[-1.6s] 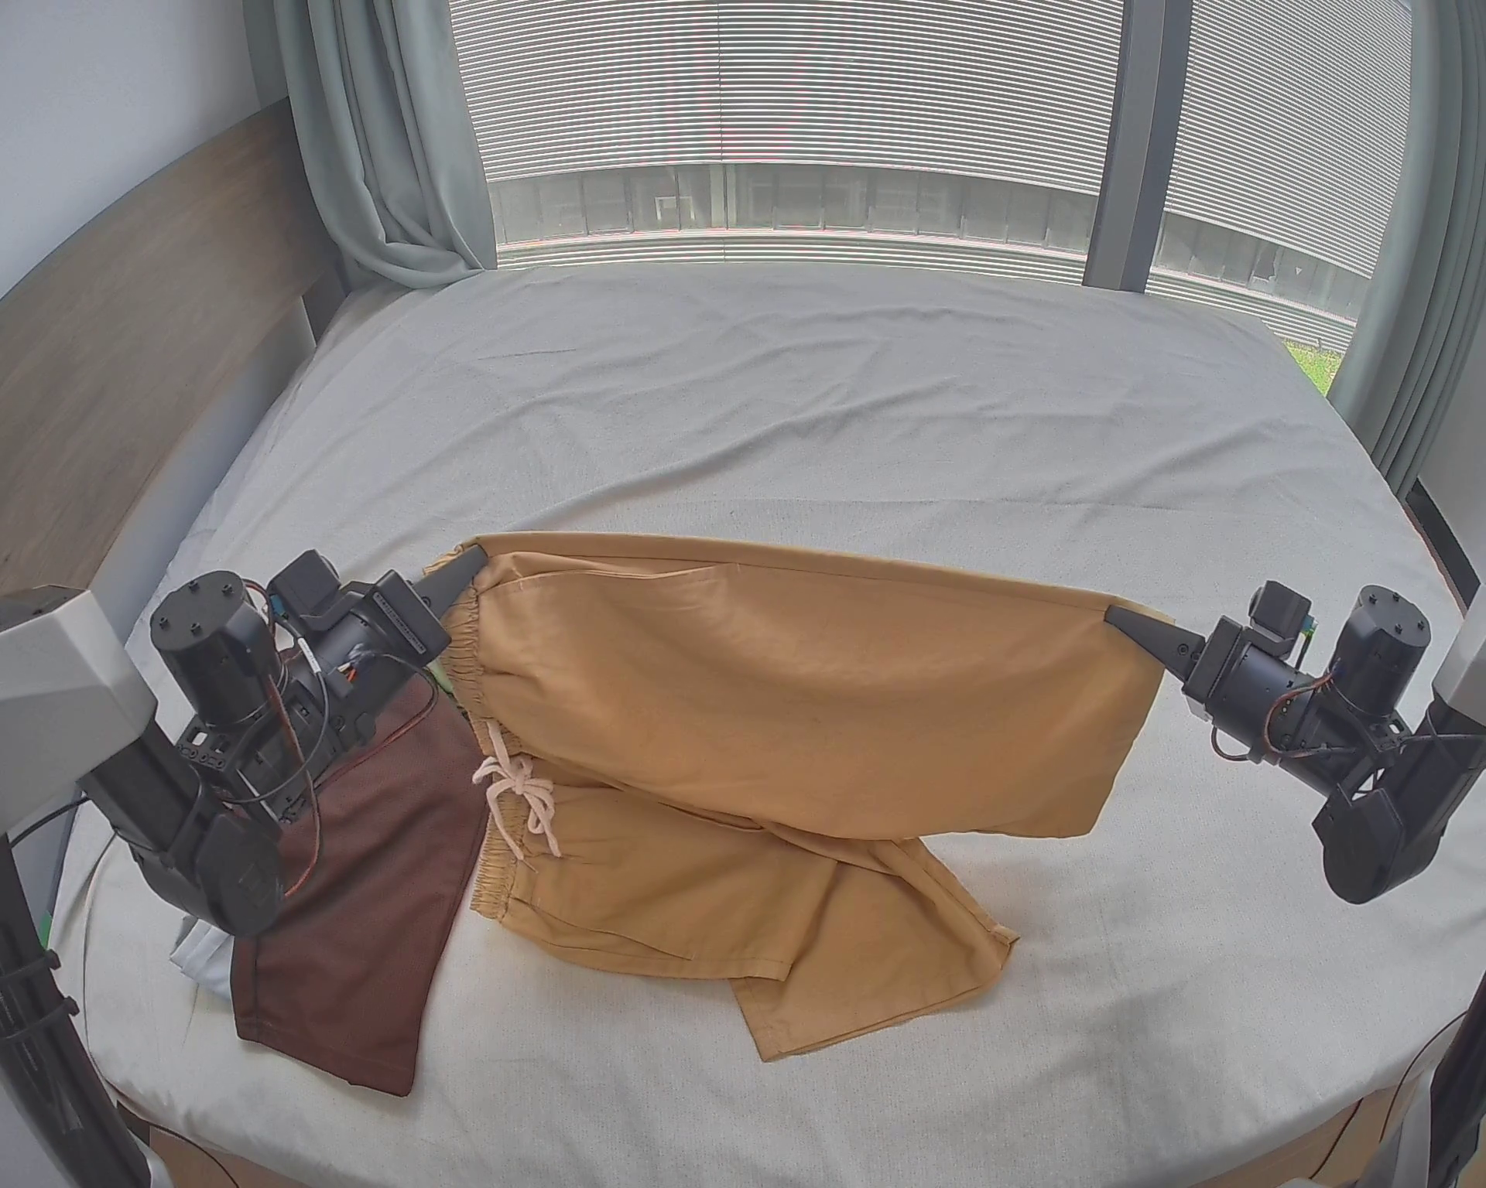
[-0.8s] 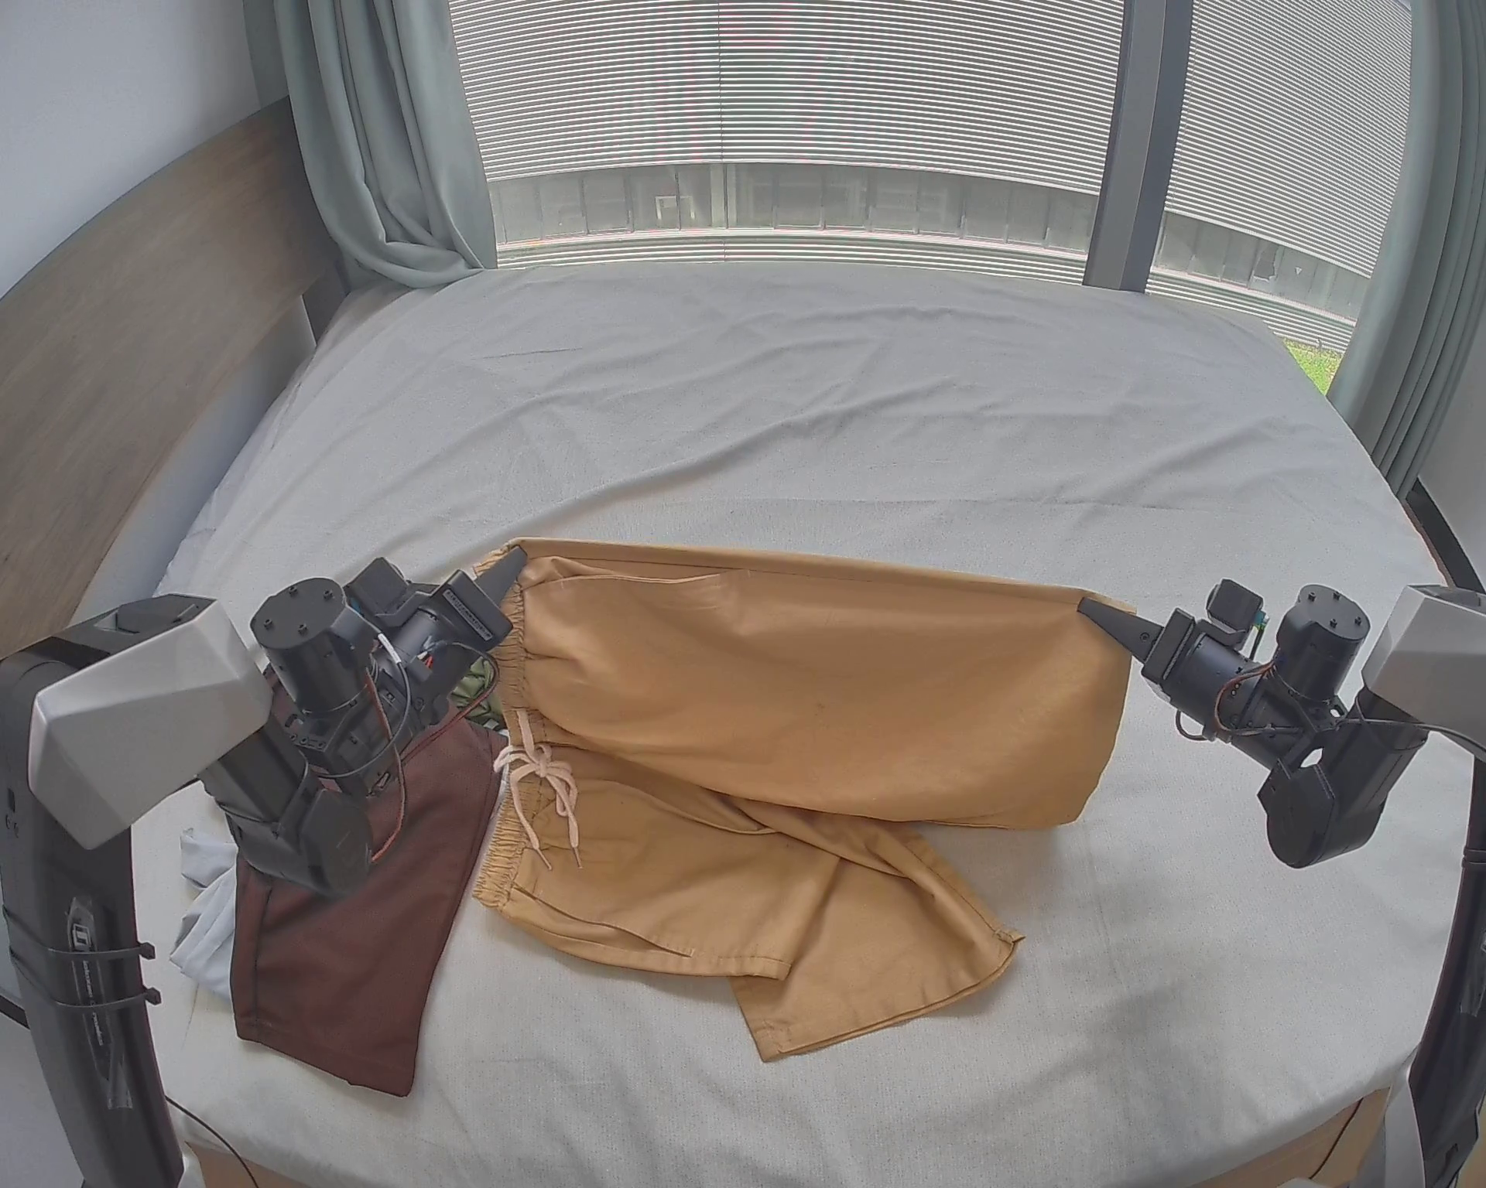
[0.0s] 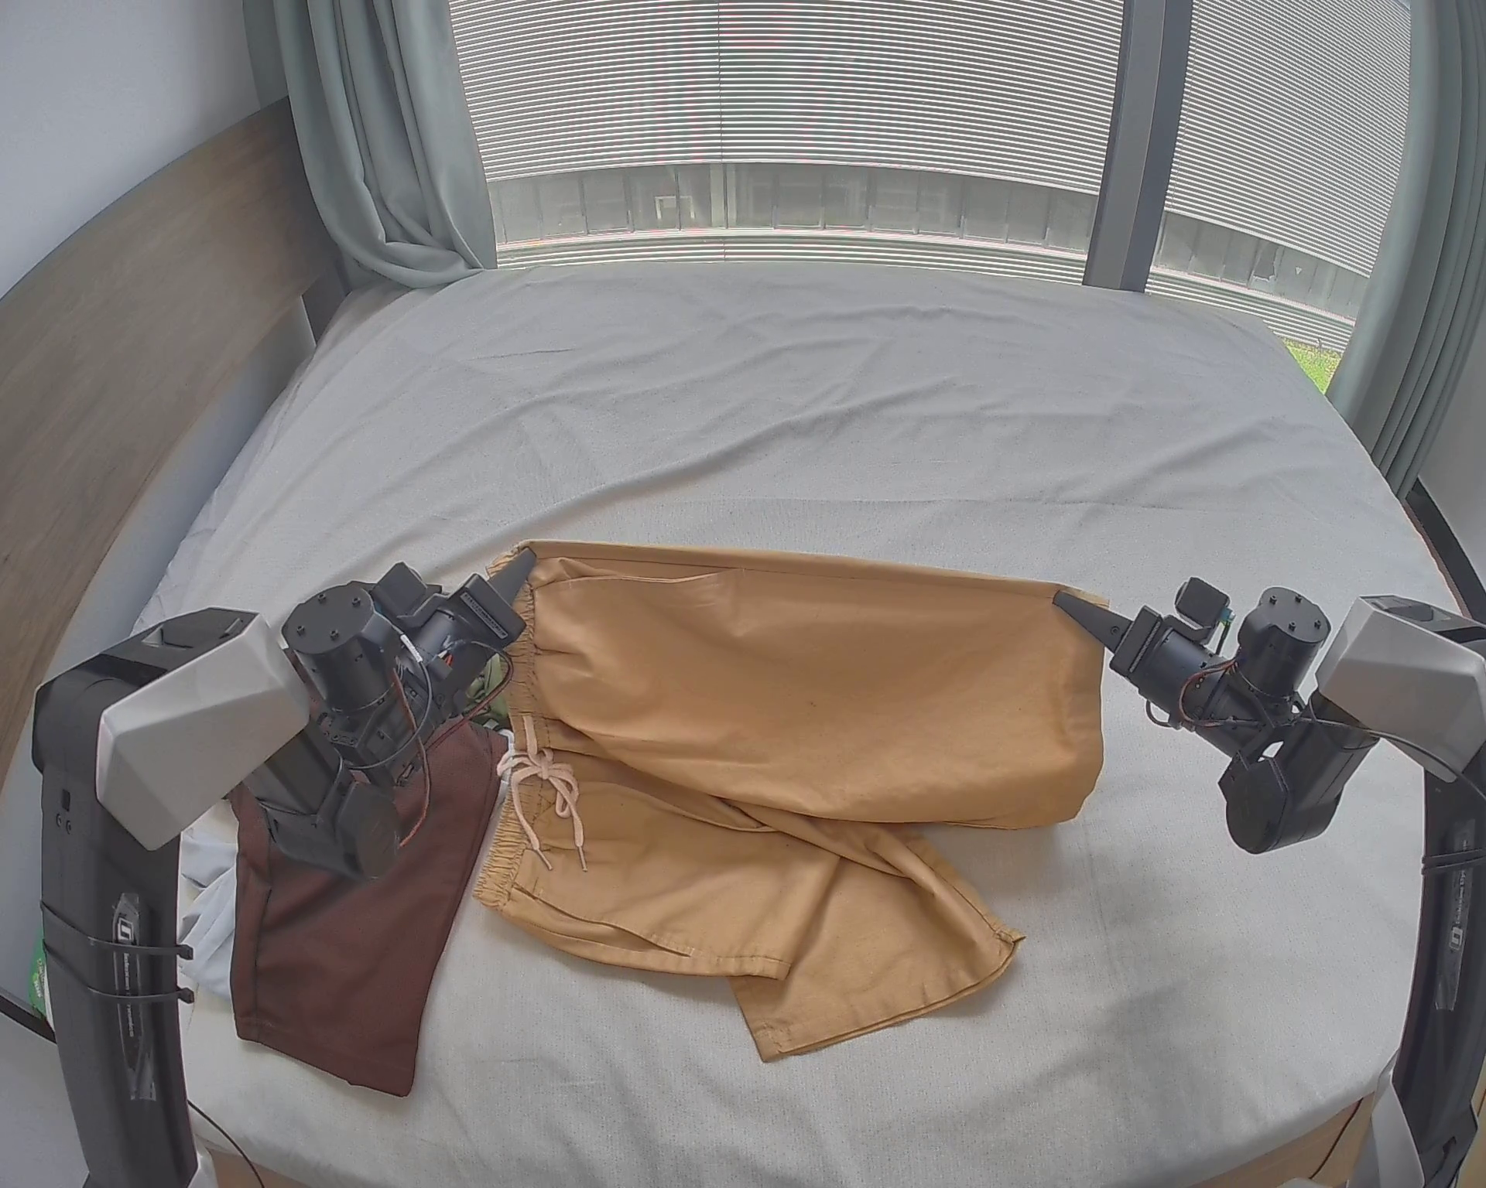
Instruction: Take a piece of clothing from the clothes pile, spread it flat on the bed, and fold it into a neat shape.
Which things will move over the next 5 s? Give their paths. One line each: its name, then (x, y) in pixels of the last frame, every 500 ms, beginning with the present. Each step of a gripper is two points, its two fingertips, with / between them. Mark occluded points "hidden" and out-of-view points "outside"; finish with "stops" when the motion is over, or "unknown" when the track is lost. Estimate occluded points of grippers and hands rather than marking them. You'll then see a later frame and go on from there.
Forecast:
tan drawstring shorts: (773, 763) (767, 778) (762, 792) stops
robot's left gripper: (520, 557)/(523, 554) (517, 560)/(526, 553) (518, 615)/(575, 571) (486, 638)/(546, 595) (451, 653)/(511, 614) (440, 697)/(514, 699) (436, 721)/(513, 733) stops
robot's right gripper: (1063, 592)/(1065, 593) (1056, 576)/(1070, 588) (1037, 593)/(1075, 619) (1035, 679)/(1084, 695) (1035, 724)/(1084, 737) (1013, 750)/(1067, 760) (1005, 797)/(1061, 807) (995, 867)/(1053, 881) (989, 922)/(1049, 941) (975, 923)/(1033, 950) (998, 927)/(1001, 929)

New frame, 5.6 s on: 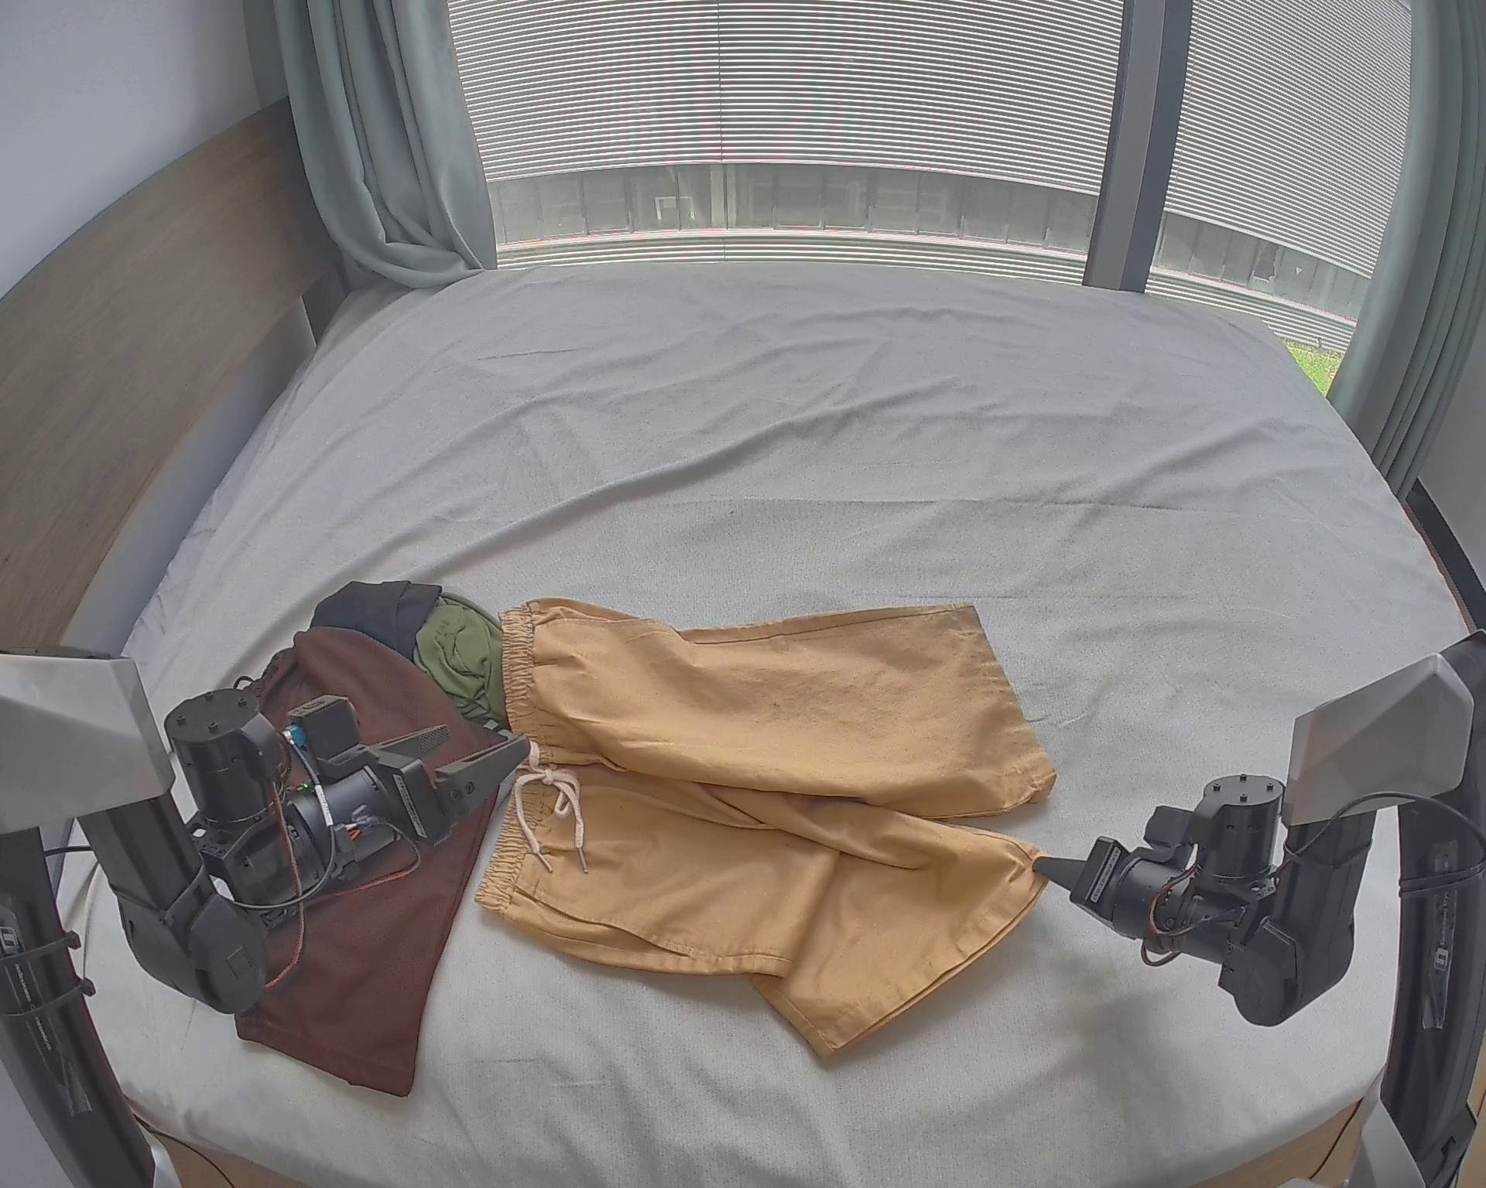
robot's left gripper: (446, 729)/(522, 741) (447, 732)/(524, 745) (449, 736)/(525, 748) (449, 736)/(525, 748) (450, 739)/(526, 750) (451, 741)/(527, 753) (448, 739)/(524, 750) (448, 740)/(524, 751) (448, 743)/(524, 753) (446, 767)/(520, 775) (450, 803)/(523, 809)
robot's right gripper: (1041, 854)/(1044, 856) (1062, 811)/(1065, 813) (1059, 801)/(1062, 803) (1004, 827)/(1063, 856) (952, 926)/(1020, 944) (916, 980)/(989, 994) (885, 984)/(956, 1006) (922, 990)/(932, 993) (963, 992)/(967, 993) (1014, 1000)/(1018, 1001) (980, 986)/(1046, 1000)

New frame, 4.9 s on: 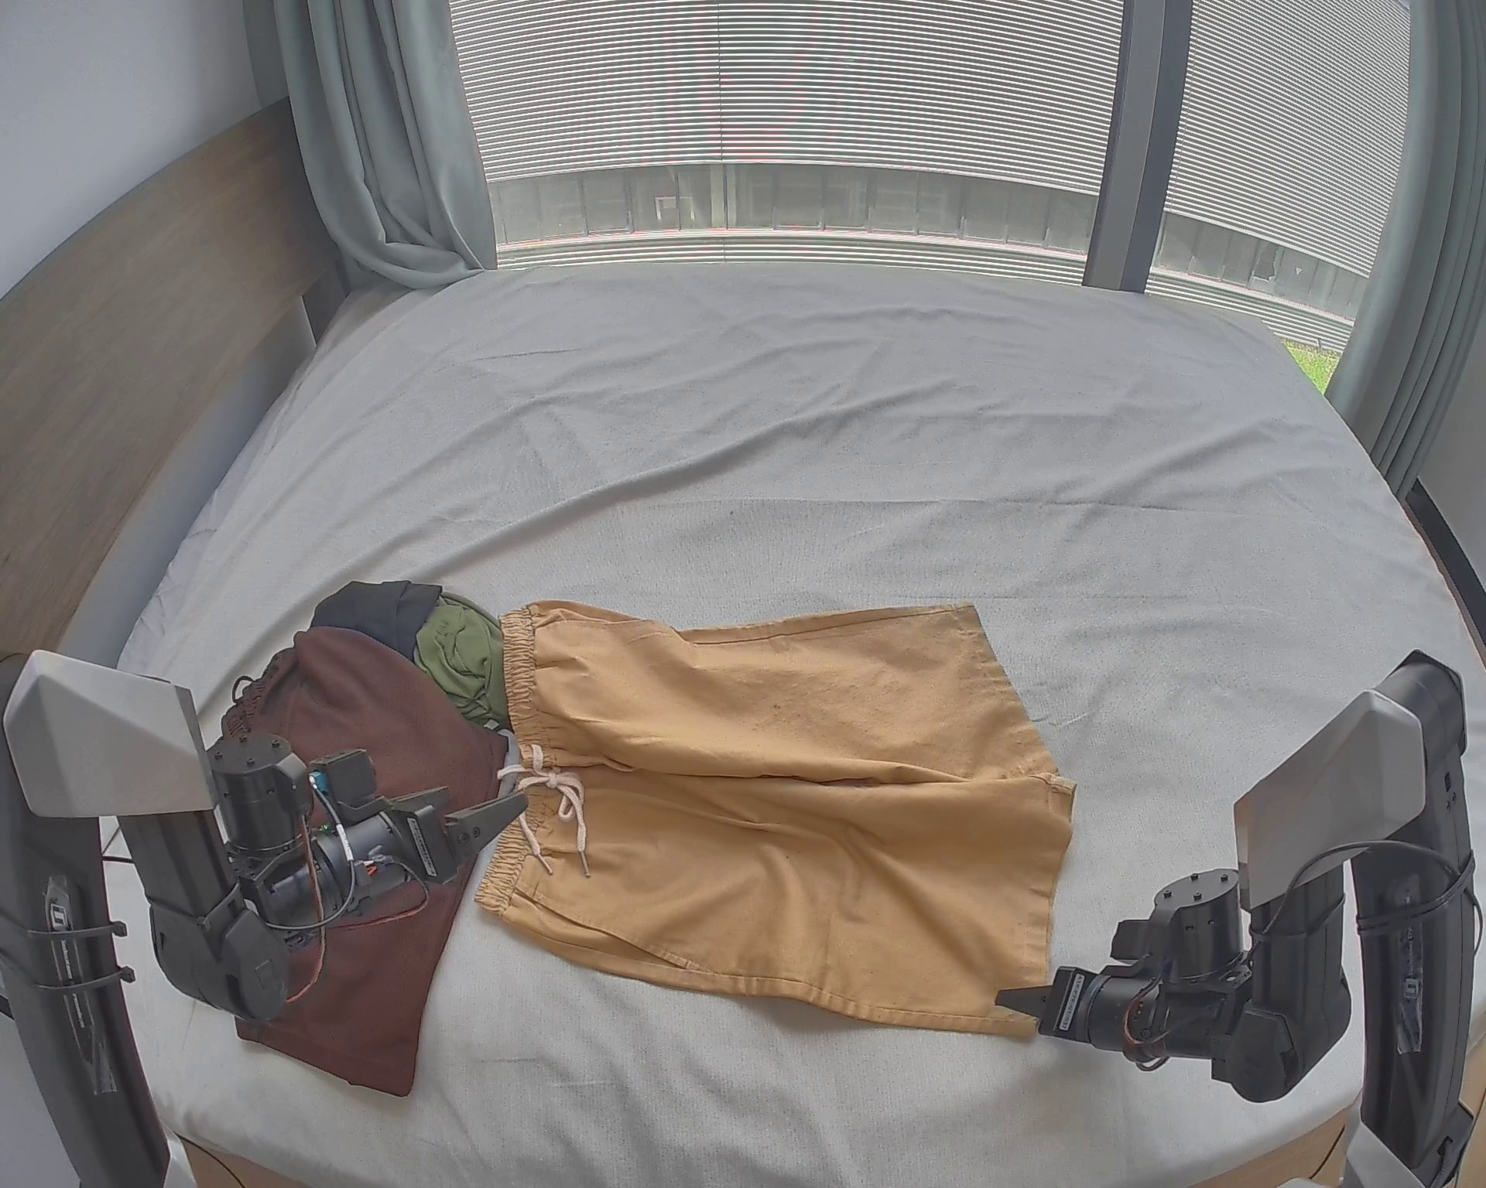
tan drawstring shorts: (785, 807) (785, 807) (785, 807) (785, 807) (785, 807) (785, 807) (785, 807) (783, 835) (776, 852) stops
robot's left gripper: (449, 793)/(522, 799) (459, 854)/(530, 856) (469, 886)/(540, 885) (481, 886)/(546, 882) (508, 885)/(513, 885) (507, 882)/(513, 882) (509, 889)/(514, 888) (476, 938)/(481, 938) (471, 980)/(475, 981) (472, 996)/(477, 997) (475, 993)/(479, 995)
robot's right gripper: (995, 989)/(1037, 1000) (977, 986)/(1050, 999) (975, 984)/(1049, 998) (974, 983)/(1048, 996) (973, 988)/(1047, 1000) (968, 1001)/(1042, 1012) (1011, 1021)/(1015, 1021) (1035, 1049)/(1039, 1049) (1040, 1045)/(1045, 1045) (1041, 1037)/(1045, 1037) (1040, 1017)/(1044, 1017)

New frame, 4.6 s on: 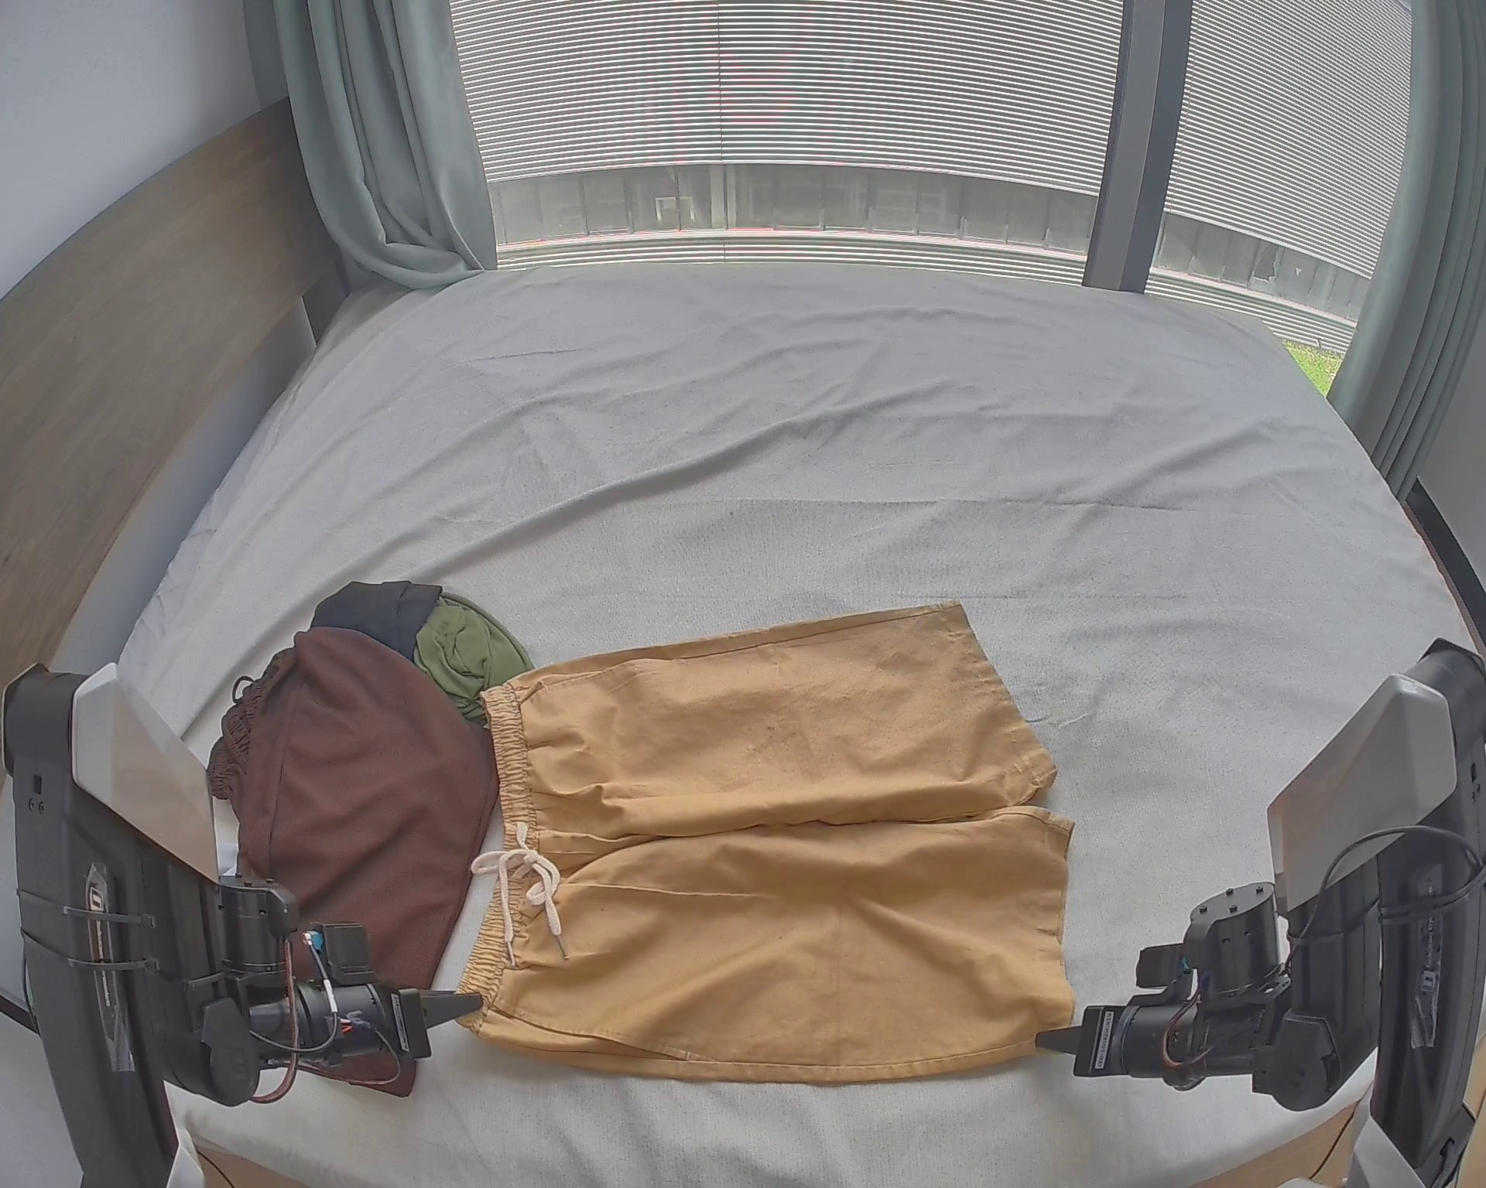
tan drawstring shorts: (773, 854) (774, 846) (775, 838) (776, 830) (776, 808) (776, 786) (776, 775) (776, 763) (776, 749) stops
robot's left gripper: (472, 1001)/(477, 1002) (476, 978)/(480, 979) (488, 910)/(493, 911) (488, 899)/(492, 900) (483, 838)/(487, 837) (482, 807)/(486, 805) (478, 794)/(482, 792) (470, 771)/(474, 769) (465, 759)/(469, 757) (459, 754)/(463, 752) (454, 750)/(457, 747)
robot's right gripper: (1041, 1031)/(1046, 1031) (1039, 1008)/(1043, 1008) (1039, 965)/(1043, 965) (1038, 951)/(1042, 952) (1040, 883)/(1044, 883) (1043, 852)/(1047, 853) (1041, 846)/(1045, 847) (1041, 801)/(1044, 802) (1033, 730)/(1037, 731) (1042, 731)/(1046, 732) (1025, 744)/(1029, 744)

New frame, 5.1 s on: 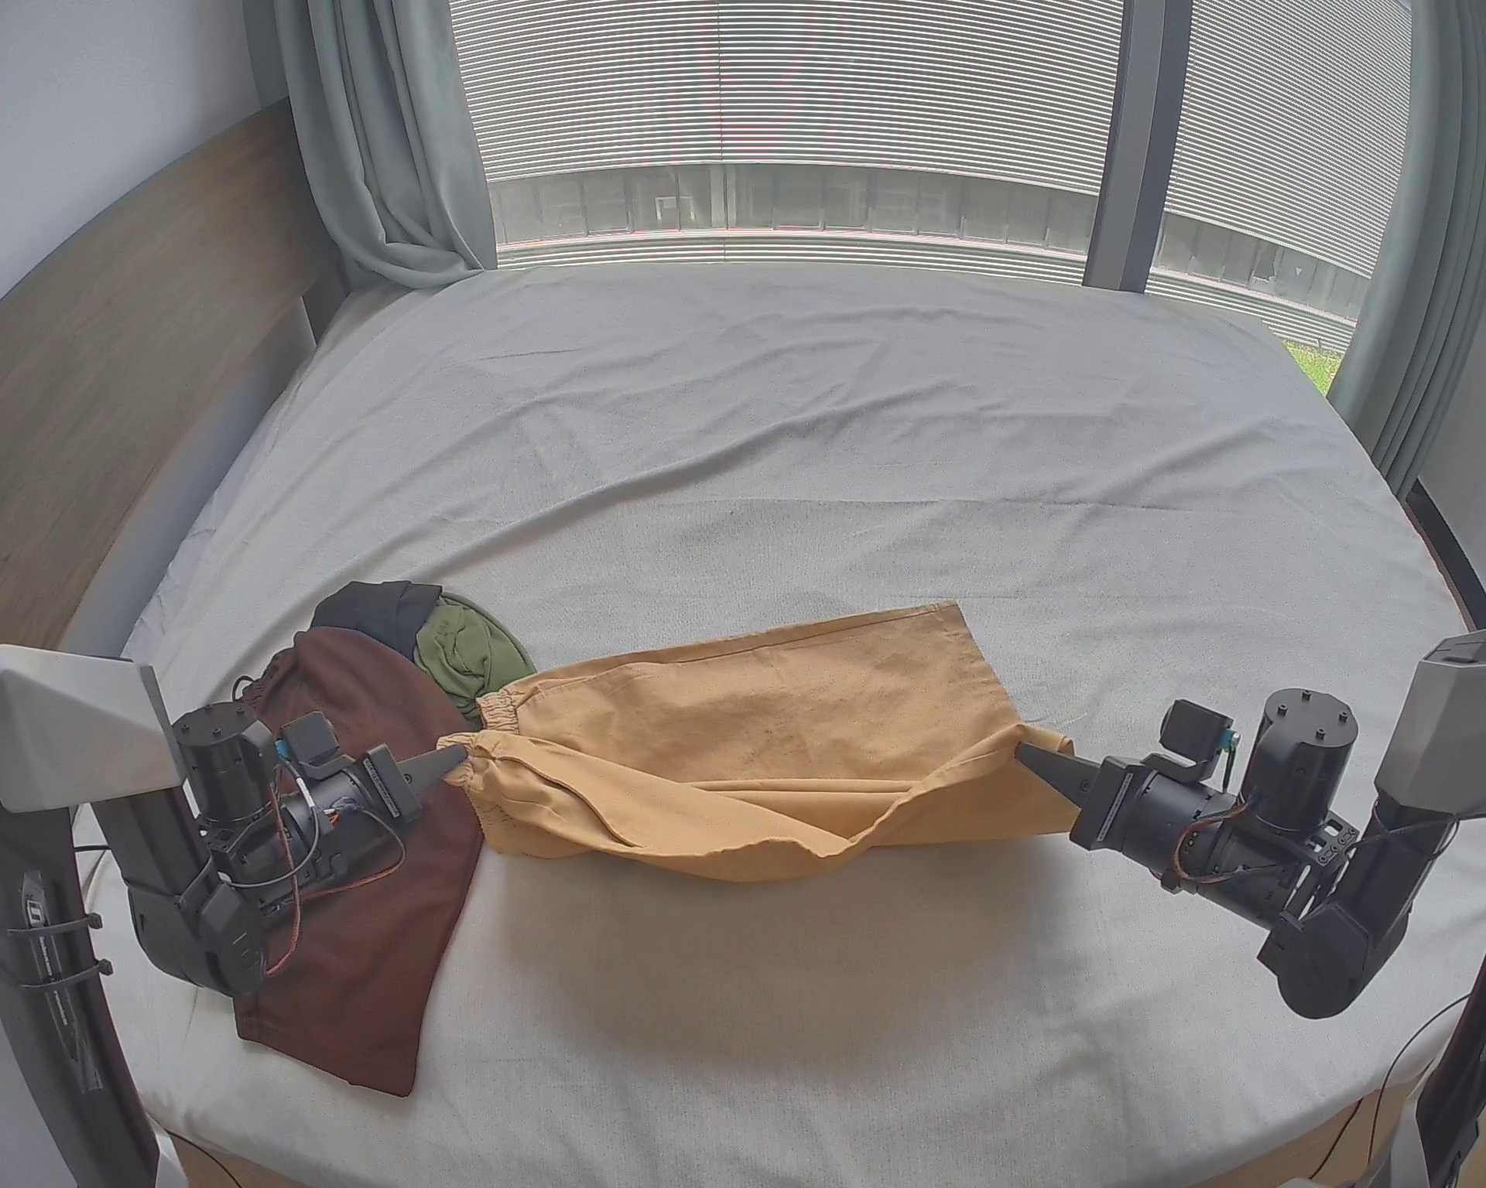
robot's left gripper: (454, 751)/(458, 749) (454, 754)/(458, 751) (451, 740)/(455, 738) (462, 712)/(465, 709) (468, 708)/(472, 705) (471, 707)/(475, 704) (474, 715)/(480, 711) (437, 703)/(484, 649) (439, 681)/(490, 627) (433, 665)/(504, 632) (423, 669)/(508, 664)
robot's right gripper: (1024, 741)/(1028, 742) (1045, 690)/(1049, 691) (1028, 620)/(1032, 621) (1028, 594)/(1031, 596) (1007, 578)/(1010, 580) (998, 592)/(1001, 594) (996, 596)/(1001, 599) (969, 593)/(1027, 622) (996, 681)/(1055, 712) (977, 751)/(1036, 781) (953, 795)/(1014, 822)

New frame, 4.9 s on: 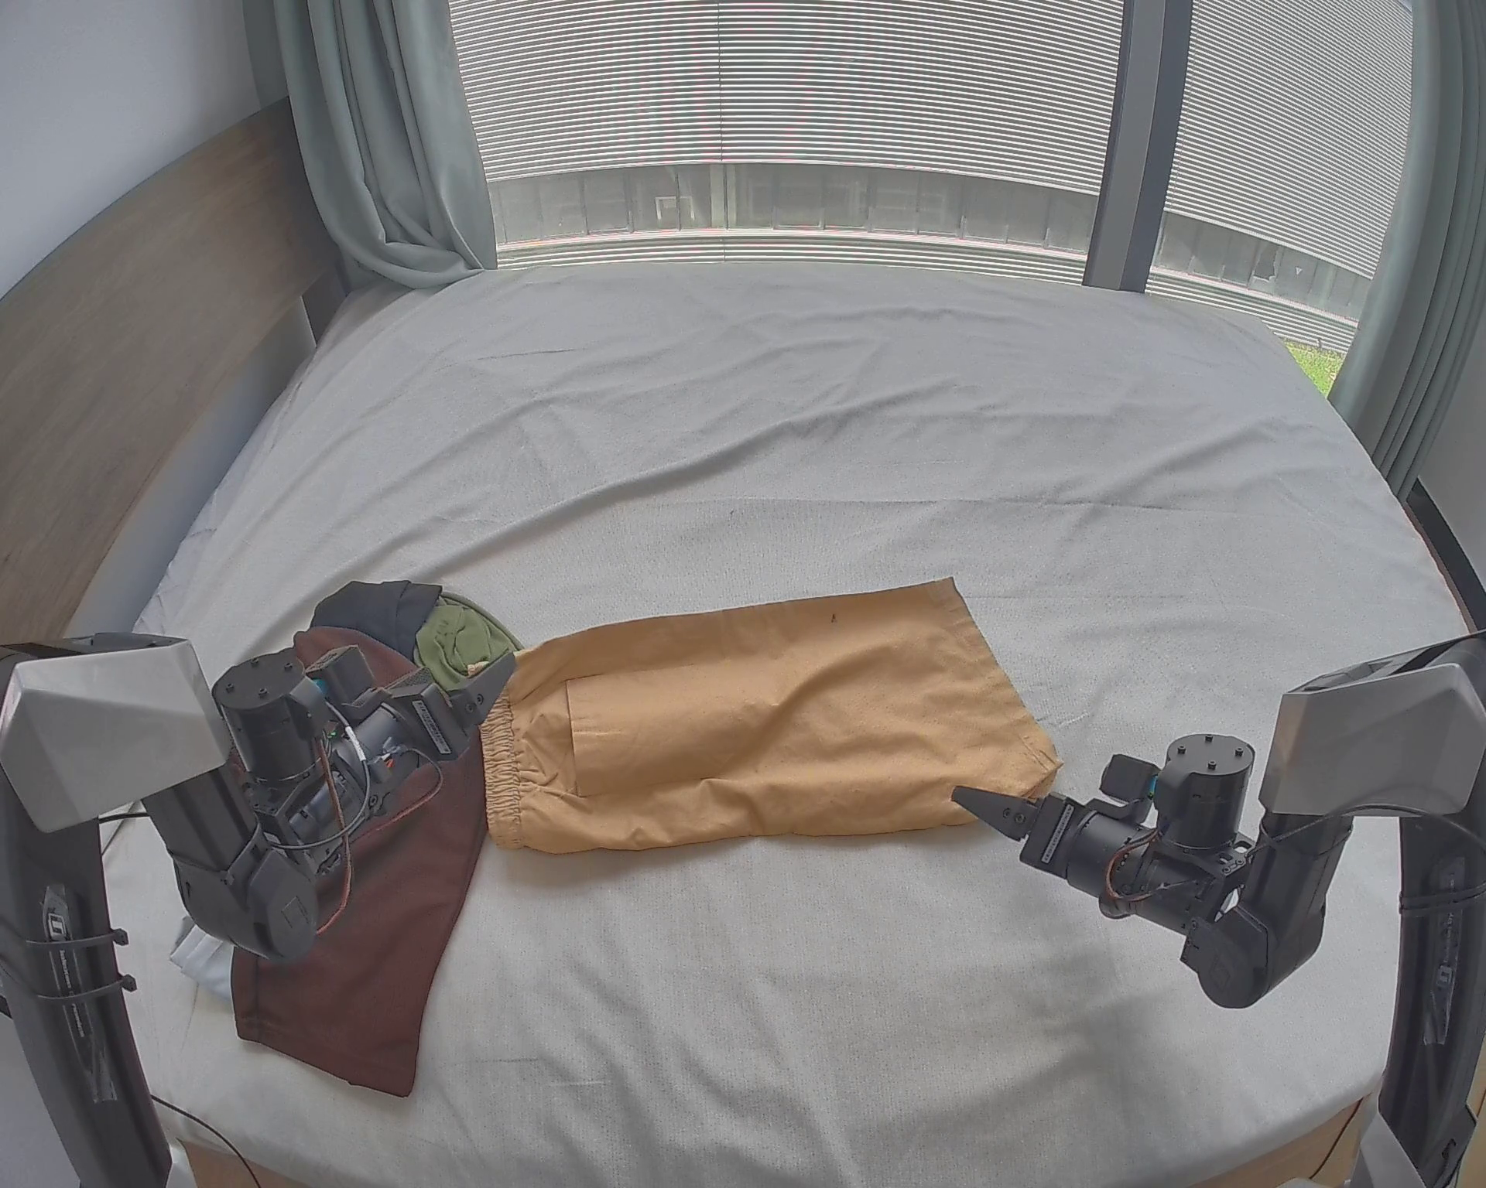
tan drawstring shorts: (766, 724) (766, 724) (766, 724) (766, 724) (766, 724) (769, 727) (790, 755) (814, 790) (830, 815) (837, 826) (839, 830)
robot's left gripper: (426, 670)/(508, 659) (424, 674)/(509, 670) (424, 674)/(509, 669) (424, 673)/(509, 669) (427, 675)/(512, 670) (428, 677)/(512, 670) (429, 676)/(508, 666) (430, 680)/(505, 672) (443, 688)/(515, 685) (457, 708)/(525, 710) (463, 714)/(530, 717)
robot's right gripper: (959, 789)/(1020, 817) (937, 809)/(999, 835) (911, 803)/(971, 832) (883, 764)/(934, 805) (889, 761)/(931, 795) (912, 790)/(915, 792) (944, 828)/(947, 830) (969, 871)/(973, 872) (990, 910)/(993, 912) (996, 917)/(1000, 919) (947, 970)/(1021, 992)

